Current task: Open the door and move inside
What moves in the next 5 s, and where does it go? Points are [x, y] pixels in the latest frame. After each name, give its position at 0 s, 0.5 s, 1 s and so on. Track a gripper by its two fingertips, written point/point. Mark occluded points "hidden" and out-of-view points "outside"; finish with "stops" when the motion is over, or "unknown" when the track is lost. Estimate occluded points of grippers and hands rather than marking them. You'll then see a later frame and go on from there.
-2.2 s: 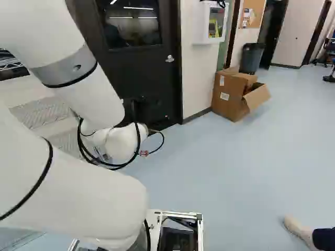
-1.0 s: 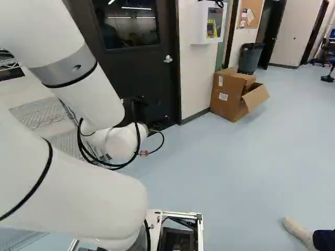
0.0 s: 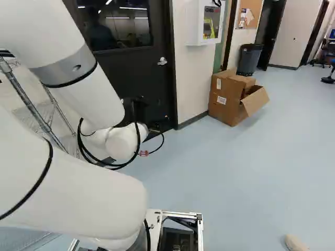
dark door with window and lever handle: [124, 67] [119, 68] [116, 70] [113, 72] [113, 74] [116, 77] [114, 81] [111, 84] [108, 86] stops
black robot gripper: [148, 116]/[169, 119] [148, 116]/[169, 119] [148, 116]/[169, 119] [148, 116]/[169, 119] [148, 116]/[169, 119] [148, 116]/[169, 119] [148, 116]/[169, 119] [148, 116]/[169, 119] [148, 116]/[169, 119] [148, 114]/[169, 117] [148, 107]/[169, 109]

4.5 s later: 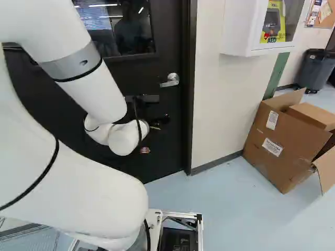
black robot gripper: [148, 114]/[169, 117] [148, 107]/[169, 109] [149, 100]/[170, 102] [149, 92]/[169, 94] [149, 85]/[169, 86] [150, 77]/[170, 79] [152, 74]/[171, 75] [153, 74]/[171, 76] [154, 77]/[172, 78] [155, 79]/[173, 80] [156, 82]/[173, 83]

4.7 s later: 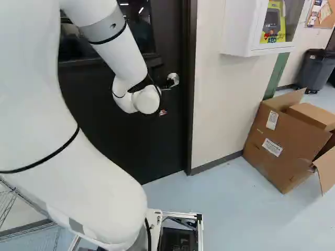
dark door with window and lever handle: [108, 86] [108, 85] [108, 85] [107, 85] [106, 83] [104, 82] [103, 81] [101, 80] [99, 79] stops
black robot gripper: [155, 79]/[173, 81] [157, 84]/[173, 85] [158, 88]/[173, 89] [159, 92]/[174, 93] [159, 90]/[173, 91] [159, 89]/[172, 90] [159, 88]/[171, 89] [158, 87]/[169, 88] [157, 86]/[168, 87] stops

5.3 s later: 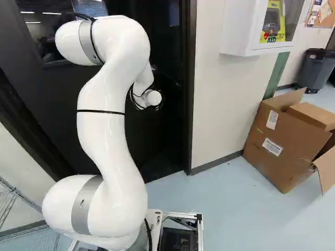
dark door with window and lever handle: [98, 78] [98, 78] [98, 78] [98, 78] [98, 78] [98, 78] [98, 79] [98, 81] [100, 83] [102, 85] [104, 86]
black robot gripper: [154, 86]/[165, 87] [153, 88]/[165, 89] [151, 89]/[164, 90] [152, 92]/[166, 94] [153, 95]/[168, 97] [154, 98]/[170, 100] stops

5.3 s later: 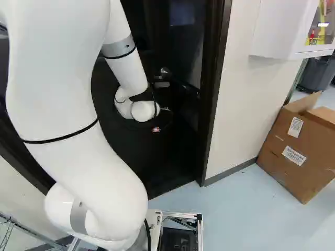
dark door with window and lever handle: [105, 86] [105, 86] [105, 86] [105, 86] [105, 86] [105, 86] [103, 86] [102, 85] [99, 85] [96, 85] [94, 84]
black robot gripper: [154, 99]/[171, 101] [153, 99]/[170, 101] [150, 98]/[166, 100] [147, 97]/[163, 100] [143, 97]/[159, 99] [140, 96]/[155, 98] [137, 96]/[151, 98] [133, 96]/[148, 98] [129, 96]/[144, 98] [126, 96]/[140, 98] [122, 97]/[137, 98]

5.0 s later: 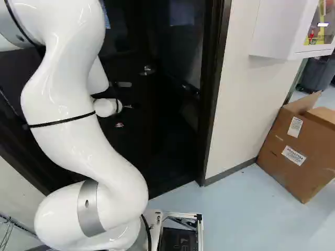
dark door with window and lever handle: [94, 84] [90, 84] [85, 83] [80, 83] [74, 82] [68, 82] [62, 82] [58, 82] [56, 82] stops
black robot gripper: [122, 97]/[137, 98] [118, 97]/[132, 98] [113, 97]/[127, 98] [107, 97]/[121, 98] [102, 96]/[115, 97] [97, 95]/[110, 96] [93, 95]/[105, 96] [89, 95]/[102, 96] [88, 95]/[101, 96] [91, 95]/[104, 96] [94, 94]/[107, 95]

